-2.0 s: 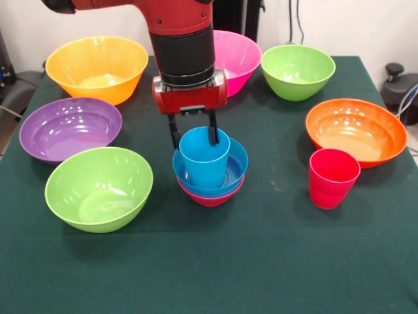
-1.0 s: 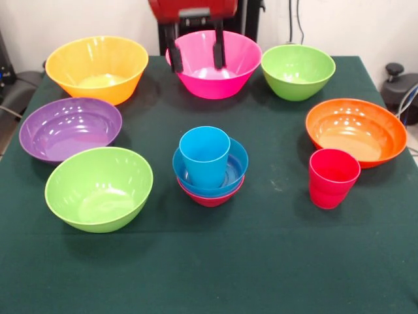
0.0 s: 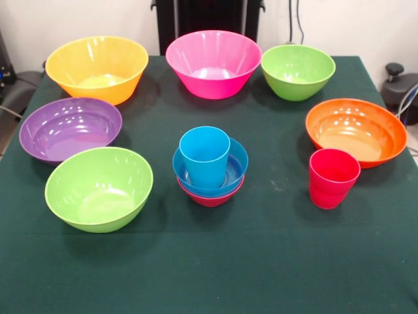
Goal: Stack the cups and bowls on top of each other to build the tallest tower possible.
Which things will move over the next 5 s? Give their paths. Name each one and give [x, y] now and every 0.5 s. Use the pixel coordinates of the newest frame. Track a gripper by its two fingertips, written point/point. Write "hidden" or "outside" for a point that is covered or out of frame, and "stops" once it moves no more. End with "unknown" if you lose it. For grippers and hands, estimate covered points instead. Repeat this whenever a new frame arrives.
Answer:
gripper: outside outside outside outside outside outside outside outside outside [330, 5]/[299, 8] [293, 19]/[264, 20]

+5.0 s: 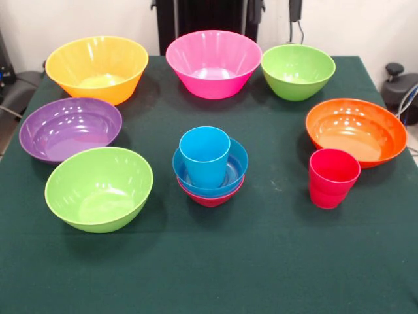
gripper: [293, 19]/[264, 20] [275, 34]/[248, 35] [271, 47]/[246, 47] [266, 53]/[242, 52] [272, 51]/[250, 50] [302, 44]/[280, 42] [324, 41]/[301, 38] [320, 46]/[298, 43] [314, 53]/[294, 50] [315, 56]/[295, 53] [321, 58]/[300, 54]

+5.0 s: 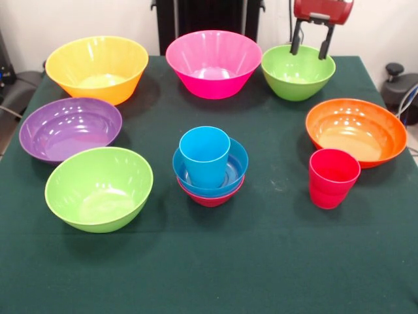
gripper: [321, 58]/[300, 54] [326, 61]/[305, 58] [335, 67]/[313, 63] [346, 69]/[323, 65] [346, 69]/[322, 65] [339, 71]/[316, 67] [332, 76]/[311, 71] [331, 76]/[311, 72] [334, 72]/[315, 68] [334, 74]/[315, 69] [330, 77]/[311, 72]

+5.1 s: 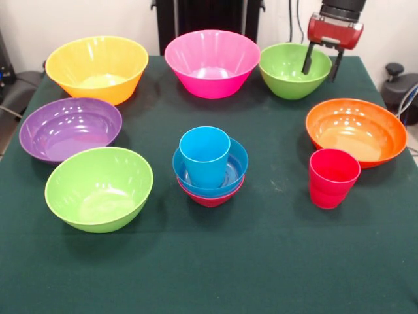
green bowl: [295, 70] [292, 70] [284, 71] [286, 69] [303, 59] [329, 42] [346, 29] [347, 10] [357, 2] [362, 3] [341, 21]
large pink bowl: [212, 63] [210, 62] [202, 61] stops
gripper: [330, 78]/[311, 73] [325, 82]/[309, 78] [317, 80]/[317, 80] [317, 79]/[316, 79] [334, 62]/[334, 62] [366, 45]/[366, 45] [393, 28]/[393, 28] [401, 1]/[401, 1] outside outside [412, 16]/[412, 16]

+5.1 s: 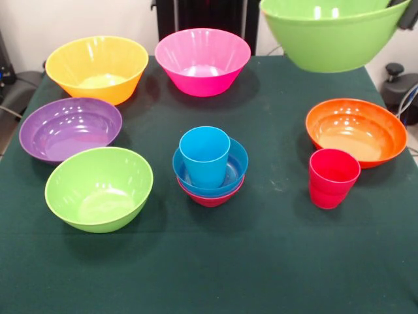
green bowl: [335, 26] [299, 44] [280, 49] [256, 50] [230, 59] [213, 72] [192, 81] [190, 102] [196, 120] [202, 128] [203, 119]
gripper: [405, 21]/[405, 21] [358, 48]/[358, 48] [341, 52]/[341, 52] [314, 50]/[314, 50] [287, 64]/[287, 64] [272, 78]/[272, 78] [246, 97]/[246, 97] [238, 129]/[238, 129] [243, 155]/[243, 155] [248, 161]/[248, 161] [249, 153]/[249, 153]

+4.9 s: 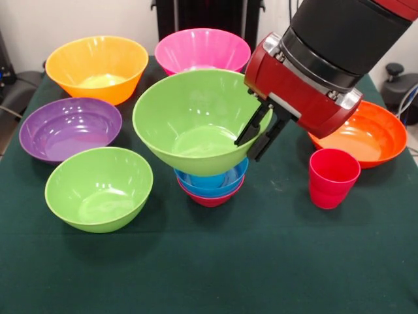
green bowl: [202, 122] [203, 107] [203, 98] [198, 96] [191, 94] [185, 98] [187, 101] [191, 103] [195, 106] [195, 108] [195, 110]
gripper: [248, 155]/[248, 155] [251, 138]/[251, 138] [252, 125]/[252, 125] [245, 126]/[245, 126] [232, 126]/[232, 126] [226, 130]/[226, 130] [227, 133]/[227, 133] [232, 134]/[232, 134] [237, 137]/[237, 137] [238, 139]/[238, 139] [238, 141]/[238, 141]

